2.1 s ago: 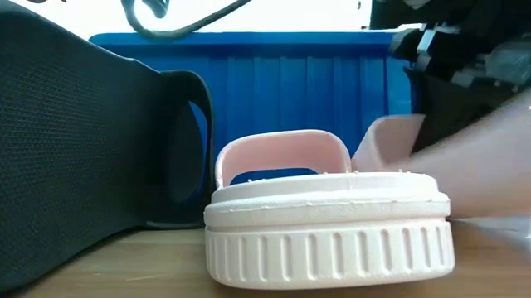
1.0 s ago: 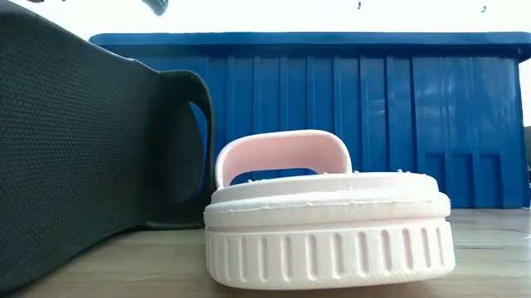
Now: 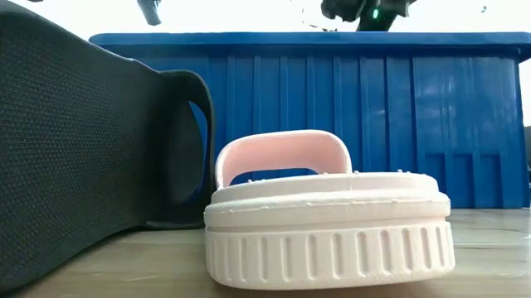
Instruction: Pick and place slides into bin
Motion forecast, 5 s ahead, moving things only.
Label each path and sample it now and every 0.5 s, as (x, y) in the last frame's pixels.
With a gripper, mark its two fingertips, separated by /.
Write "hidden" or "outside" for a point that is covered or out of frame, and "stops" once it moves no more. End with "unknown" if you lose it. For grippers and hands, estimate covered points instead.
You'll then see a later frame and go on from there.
right gripper: (344, 79)/(339, 74) (350, 142)/(344, 137) (353, 165)/(345, 161) (350, 165)/(340, 161) (345, 154)/(328, 150) (339, 142)/(319, 137) (334, 117)/(313, 113) (324, 70)/(305, 66) outside outside (327, 93)/(310, 83)
left gripper: (151, 24)/(159, 23) (151, 25)/(160, 24) (151, 25)/(160, 24) (151, 26)/(161, 25) (151, 26)/(161, 25) (151, 26)/(161, 25) (151, 25)/(161, 24) (150, 20)/(159, 19) (148, 2)/(156, 2) stops

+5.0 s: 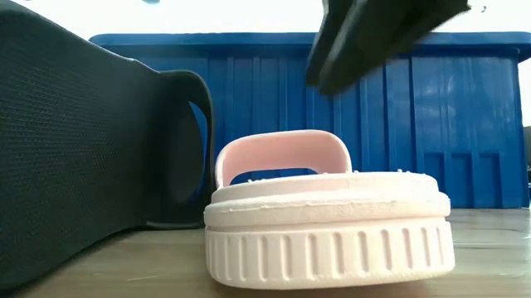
pink slide sandal: (325, 214) (340, 201) (398, 149) hidden hidden (336, 8) hidden hidden hidden hidden hidden
right gripper: (327, 93)/(310, 83) (309, 160)/(298, 144) (319, 151)/(317, 142) outside outside outside (350, 92)/(344, 88) (354, 129)/(347, 125) (356, 142)/(350, 138) (359, 148)/(352, 143) (361, 151)/(354, 147)
left gripper: (148, 2)/(156, 2) (148, 2)/(157, 2) (148, 2)/(156, 2) (148, 2)/(156, 2) (147, 4)/(155, 4) (146, 12)/(153, 12) (144, 23)/(153, 22) (145, 26)/(155, 26) (145, 29)/(156, 28) stops

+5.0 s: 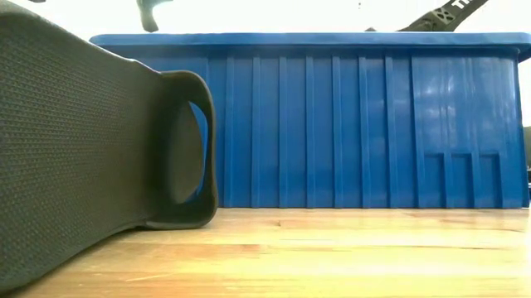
right gripper: (361, 151)/(354, 147) (361, 152)/(354, 148) (363, 153)/(354, 149) (366, 153)/(350, 149) (365, 149)/(347, 145) (360, 120)/(341, 116) (357, 95)/(339, 91) outside outside outside outside

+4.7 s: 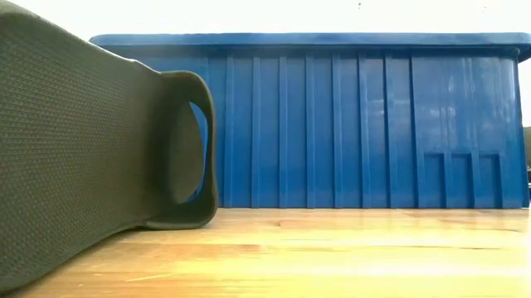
left gripper: outside outside outside (36, 62)/(53, 58) (27, 83)/(47, 79) (27, 105)/(48, 101) (34, 123)/(50, 119) (39, 128)/(48, 124) (37, 118)/(43, 114) (31, 87)/(38, 83) outside

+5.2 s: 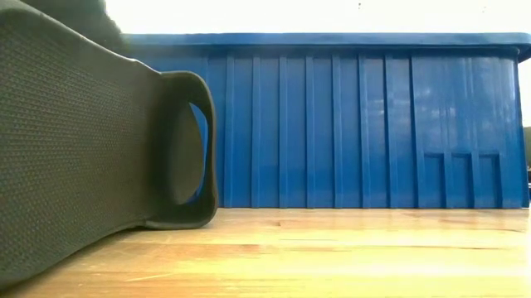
black slide sandal: (71, 25) hidden (253, 2) (273, 20) hidden hidden hidden hidden hidden hidden hidden
left gripper: outside outside outside (259, 21)/(267, 21) (270, 83)/(278, 83) (278, 120)/(286, 120) (278, 123)/(286, 123) (278, 138)/(286, 138) (275, 156)/(285, 156) (271, 159)/(288, 159) (270, 129)/(290, 129)

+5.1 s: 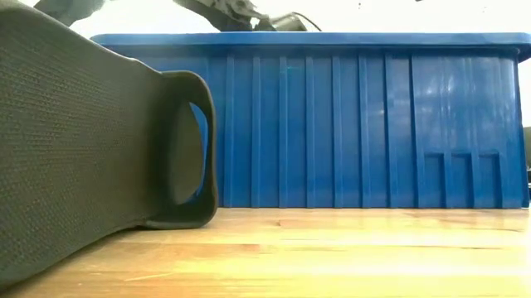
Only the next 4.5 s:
right gripper: outside outside outside outside (411, 3)/(398, 0) (403, 8)/(391, 1) stops
left gripper: (270, 120)/(290, 120) (257, 112)/(278, 112) (220, 30)/(237, 26) outside outside outside outside outside outside outside

